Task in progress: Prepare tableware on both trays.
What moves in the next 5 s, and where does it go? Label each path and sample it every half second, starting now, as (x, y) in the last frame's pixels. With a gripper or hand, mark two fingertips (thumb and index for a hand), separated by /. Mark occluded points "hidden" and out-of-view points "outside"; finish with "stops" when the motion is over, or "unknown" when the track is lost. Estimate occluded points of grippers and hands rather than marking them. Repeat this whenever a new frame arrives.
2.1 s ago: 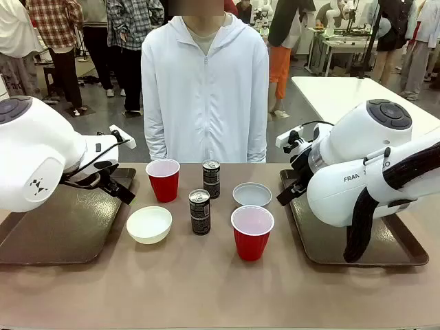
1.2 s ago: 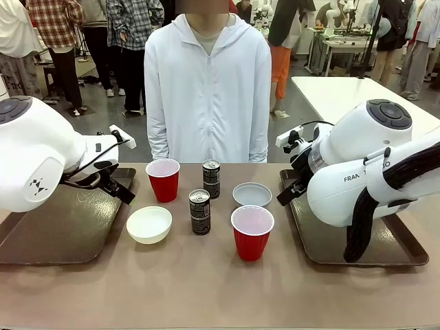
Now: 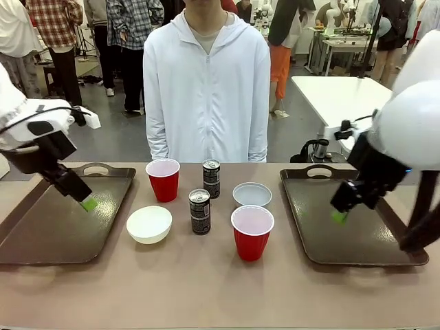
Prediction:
red plastic cup: (163, 179) (163, 179) (163, 179) (163, 179) (163, 179) (163, 179) (163, 179) (164, 180) (171, 154) (186, 84) (148, 113)
hand on the left: outside outside outside outside outside outside (172, 146)/(161, 155) (177, 175)/(149, 184) (186, 153)/(163, 166) (204, 98)/(194, 106) (165, 118)/(148, 128)
robot's left gripper: (92, 208)/(71, 194) (88, 209)/(67, 198) (43, 181)/(37, 198) outside outside outside stops
robot's right gripper: (366, 207)/(335, 219) (359, 206)/(329, 216) (395, 217)/(375, 202) (424, 224)/(410, 201) outside/(438, 202) outside outside outside (430, 223)/(418, 194) (341, 176)/(313, 155) (329, 184)/(294, 179)

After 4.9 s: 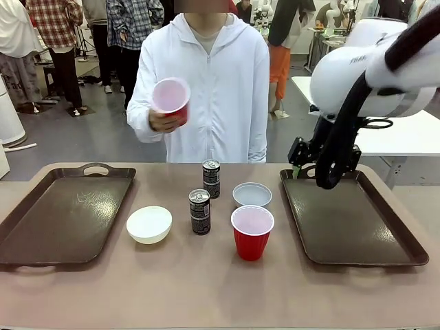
red plastic cup: (171, 100) (73, 156) (46, 179) stops
black soda can: (211, 179) (211, 179) (211, 179) (211, 179) (211, 179) (211, 179) (211, 179) (211, 179) (211, 179) (213, 177) (227, 171)
translucent grey bowl: (252, 197) (252, 197) (252, 197) (252, 197) (252, 197) (252, 197) (254, 191) (257, 184) (278, 178) (328, 189) (362, 190)
hand on the left: (187, 109)/(176, 119) (93, 153)/(61, 161) (68, 177)/(40, 179) (100, 160)/(95, 157) outside outside outside outside outside outside outside
hand on the right: outside outside outside outside outside outside outside outside (232, 153)/(233, 161) (209, 159)/(217, 171) (215, 171)/(224, 174)
robot's right gripper: (330, 183)/(295, 176) (330, 184)/(294, 179) (307, 181)/(274, 181) (287, 187)/(258, 189) (272, 195)/(267, 195) (271, 195)/(270, 195) (270, 190)/(270, 190) (274, 183)/(274, 183) (297, 171)/(296, 171) (350, 188)/(349, 188) (386, 185)/(385, 185)

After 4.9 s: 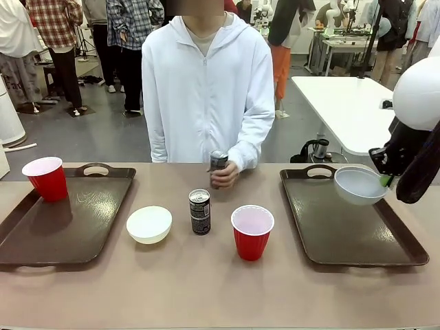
black soda can: (219, 170) (259, 174) (300, 178) (324, 181) stops
translucent grey bowl: (361, 186) (365, 205) (370, 225) (366, 236) (344, 202) (331, 217) stops
hand on the right: (208, 170)/(214, 173) (247, 176)/(264, 177) (285, 181)/(313, 182) (319, 162)/(335, 161) outside outside outside outside outside outside outside
robot's right gripper: (383, 184)/(382, 184) (368, 198)/(367, 198) (405, 231)/(404, 231) (396, 231)/(395, 231) (368, 203)/(367, 203) (353, 218)/(352, 217) (358, 218)/(344, 216) (372, 216)/(337, 212) (389, 201)/(350, 199) stops

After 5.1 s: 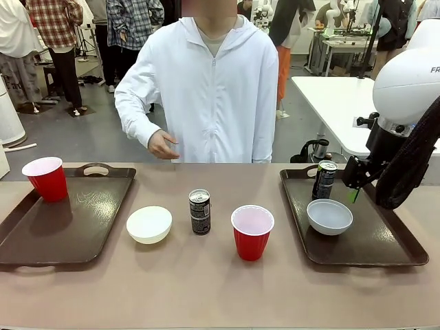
black soda can: (200, 212) (200, 212) (200, 210) (196, 126) (193, 101) (166, 129) (78, 182) (59, 194) stops
hand on the left: (177, 143)/(179, 156) (208, 181)/(191, 209) (213, 199)/(196, 219) (208, 130)/(199, 138) (204, 106)/(200, 110) (179, 124)/(169, 132) (87, 180)/(71, 175) (81, 192)/(61, 179) (166, 153)/(162, 159) outside outside
robot's left gripper: outside outside (4, 145)/outside (57, 139)/(29, 137) (101, 160)/(71, 155) (121, 195)/(93, 185) (75, 203)/(50, 190) (45, 209)/(21, 195) (46, 209)/(21, 194) (51, 209)/(25, 194) (106, 200)/(72, 189)
robot's right gripper: (389, 202)/(351, 200) outside/(413, 159) outside outside stops

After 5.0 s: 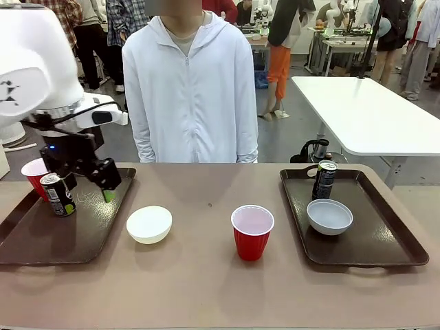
red plastic cup: (252, 232) (252, 232) (252, 232) (252, 232) (252, 232) (252, 230) (260, 207) (297, 139) (327, 160) (356, 182) (368, 190)
white bowl: (149, 225) (149, 225) (149, 225) (149, 225) (149, 225) (149, 225) (146, 222) (124, 212) (90, 207) (55, 203) (59, 210)
hand on the right: outside outside outside (230, 144)/(231, 150) (240, 173)/(248, 183) (237, 215)/(270, 240) (247, 195)/(275, 217) (284, 130)/(304, 146) (296, 137)/(312, 146) (308, 143)/(319, 146) outside
robot's left gripper: (106, 200)/(72, 189) (140, 205)/(108, 199) (149, 214)/(119, 207) (148, 219)/(121, 213) (136, 220)/(133, 219) (136, 221)/(131, 219) (132, 218)/(131, 217) (109, 203)/(108, 203) (71, 197)/(70, 197) (18, 196)/(17, 196) (34, 206)/(33, 206)

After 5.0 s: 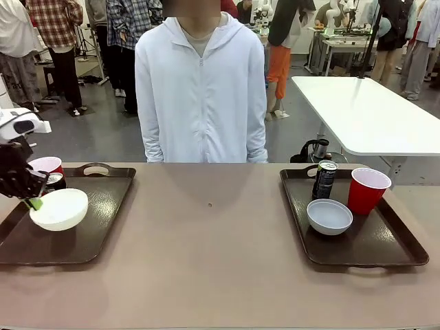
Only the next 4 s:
white bowl: (59, 210) (72, 216) (75, 226) (74, 228) stops
robot's left gripper: (34, 206)/(33, 206) (50, 213)/(49, 213) (61, 223)/(44, 222) (63, 220)/(46, 219) (55, 200)/(18, 195) (50, 200)/(11, 193) (50, 200)/(12, 194) (35, 170)/(10, 173) outside

